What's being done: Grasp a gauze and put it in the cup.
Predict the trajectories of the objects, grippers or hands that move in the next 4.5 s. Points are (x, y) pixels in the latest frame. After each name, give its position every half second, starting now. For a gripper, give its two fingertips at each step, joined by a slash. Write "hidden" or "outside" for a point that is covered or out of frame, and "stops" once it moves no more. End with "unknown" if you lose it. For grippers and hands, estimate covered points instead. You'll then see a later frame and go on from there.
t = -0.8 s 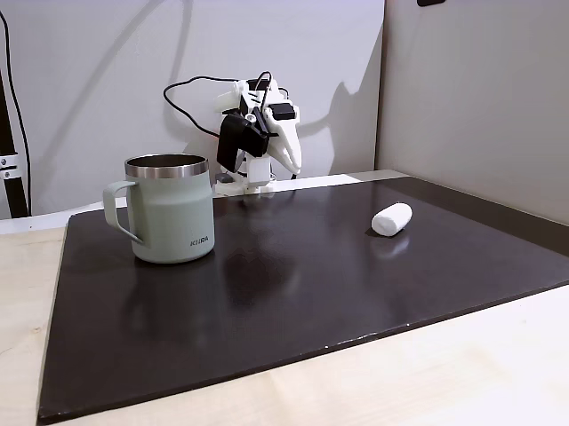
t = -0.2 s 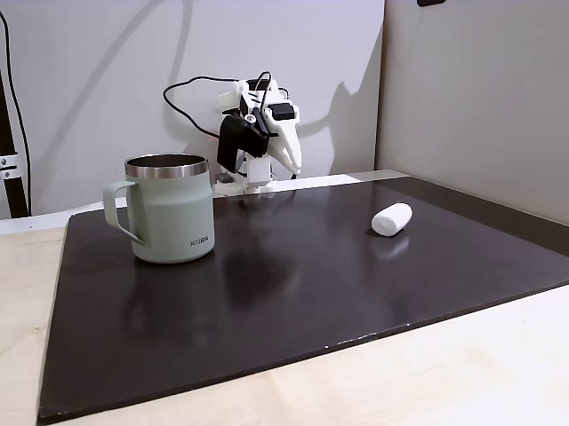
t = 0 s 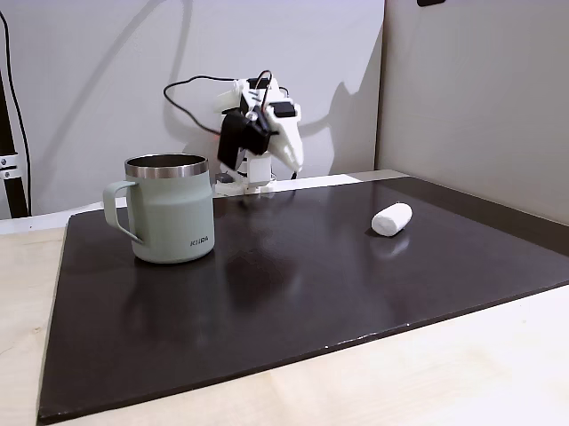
white gauze roll: (391, 219) (391, 219) (391, 219) (391, 219) (387, 218) (383, 180) (353, 119) (223, 65) (167, 97) (155, 124)
white robot gripper: (300, 170)/(296, 171) (335, 135)/(330, 140) (389, 170)/(351, 178) (414, 210)/(365, 212) (405, 224)/(372, 223) (395, 189)/(373, 188) (362, 131)/(345, 128) (223, 75)/(223, 74) (164, 107)/(171, 106) (151, 135)/(159, 133)

